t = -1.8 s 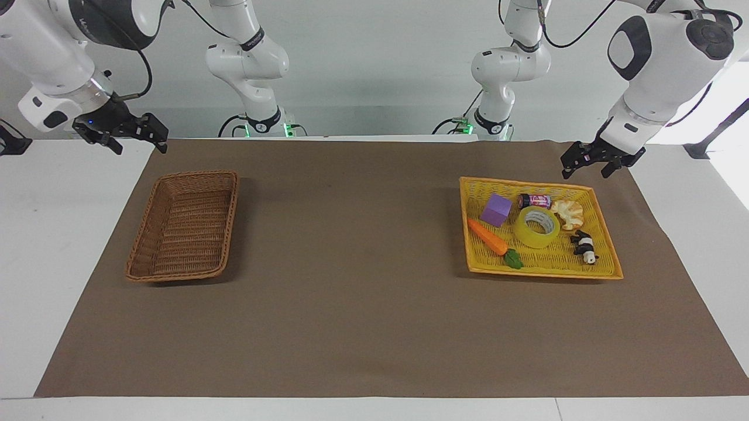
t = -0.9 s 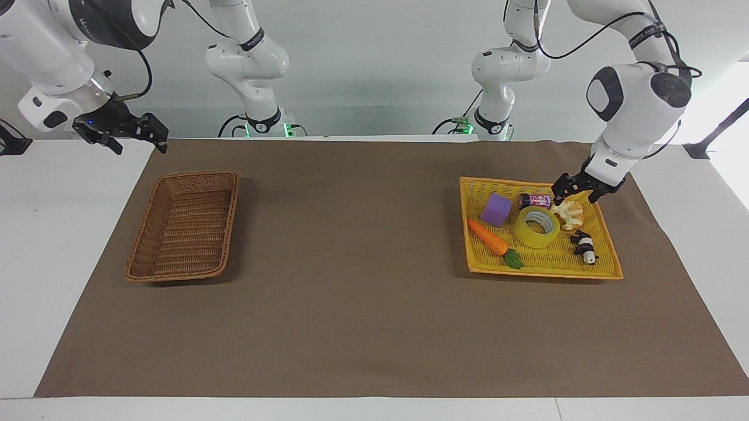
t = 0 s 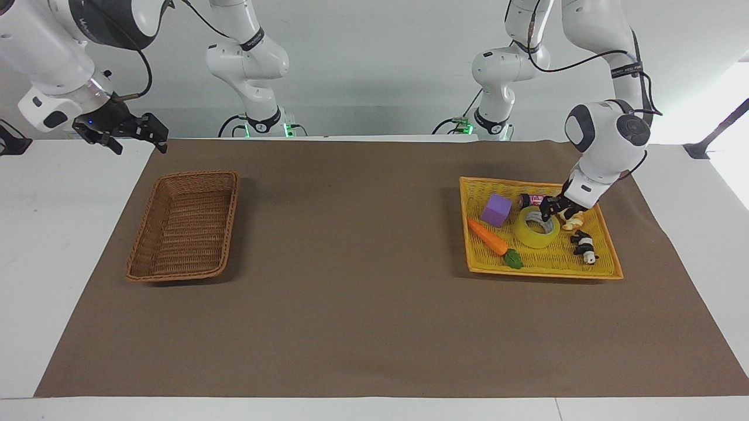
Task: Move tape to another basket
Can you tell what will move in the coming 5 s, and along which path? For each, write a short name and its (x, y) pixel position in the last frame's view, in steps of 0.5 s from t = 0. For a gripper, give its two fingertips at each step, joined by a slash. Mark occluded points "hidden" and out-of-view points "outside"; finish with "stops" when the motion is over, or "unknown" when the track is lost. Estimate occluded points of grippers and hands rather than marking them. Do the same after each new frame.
yellow tape roll: (536, 227) (536, 227) (534, 225) (541, 216) (450, 196) (387, 182) (377, 177) (371, 174) stops
robot's left gripper: (546, 220)/(567, 218) (536, 227)/(554, 226) (541, 229)/(548, 228) (556, 222)/(563, 222) (457, 202)/(464, 201) (396, 191)/(403, 191) (386, 187)/(393, 188) stops
robot's right gripper: (122, 151)/(163, 150) (122, 151)/(163, 150) (122, 151)/(163, 150) (125, 151)/(167, 150) (125, 151)/(167, 150) (135, 153)/(176, 150) (189, 153)/(219, 137) (263, 151)/(280, 127) (307, 164)/(322, 141) (314, 182)/(328, 159) (344, 187)/(359, 164)

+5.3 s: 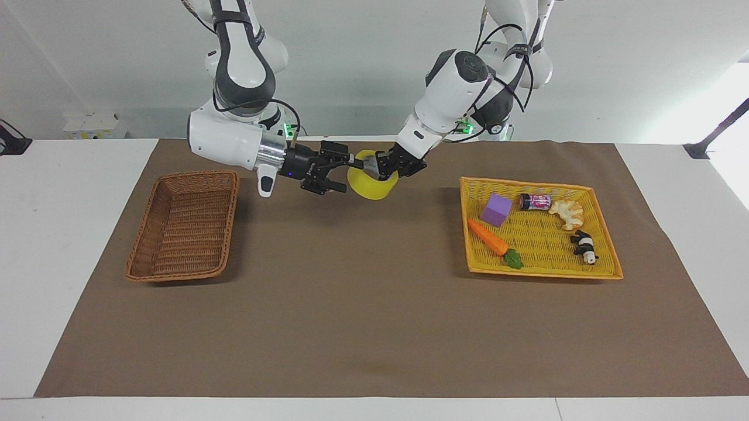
yellow tape roll: (371, 174) (371, 174) (371, 174) (371, 174) (370, 174) (354, 175) (288, 173) (227, 168) (193, 172) (180, 193) (183, 206)
robot's left gripper: (381, 183)/(388, 184) (381, 183)/(388, 184) (381, 183)/(388, 184) (381, 183)/(389, 184) (381, 182)/(389, 183) (416, 160)/(446, 159) (525, 179)/(559, 171) (581, 179)/(615, 174) (581, 179)/(615, 174) (583, 177)/(618, 173) (574, 174)/(611, 172)
robot's right gripper: (348, 187)/(363, 166) (352, 186)/(369, 165) (355, 186)/(369, 167) (358, 185)/(368, 173) (358, 184)/(368, 172) (344, 186)/(353, 175) (272, 184)/(279, 173) (209, 173)/(215, 163) (178, 180)/(184, 170) (163, 202)/(169, 193) (168, 215)/(174, 207)

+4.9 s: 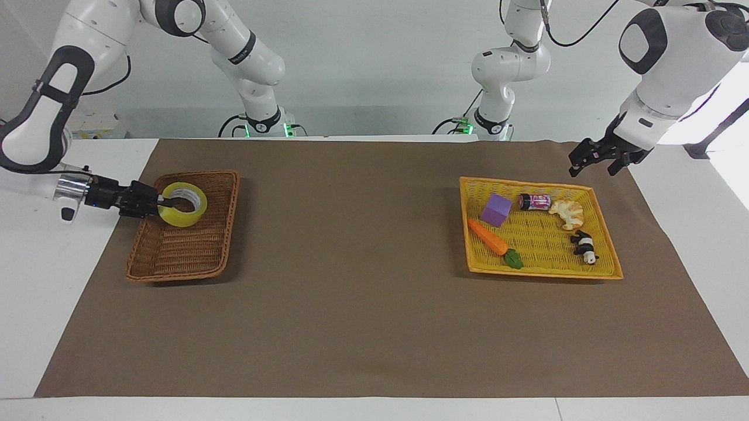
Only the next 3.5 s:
yellow tape roll: (183, 205) (186, 210) (184, 214) (180, 219) stops
robot's right gripper: (167, 213)/(172, 204) (171, 218)/(177, 210) (164, 220)/(175, 206) (155, 221)/(167, 204) (158, 207)/(179, 190) (150, 168)/(186, 155) (132, 131)/(173, 121) (131, 134)/(172, 127)

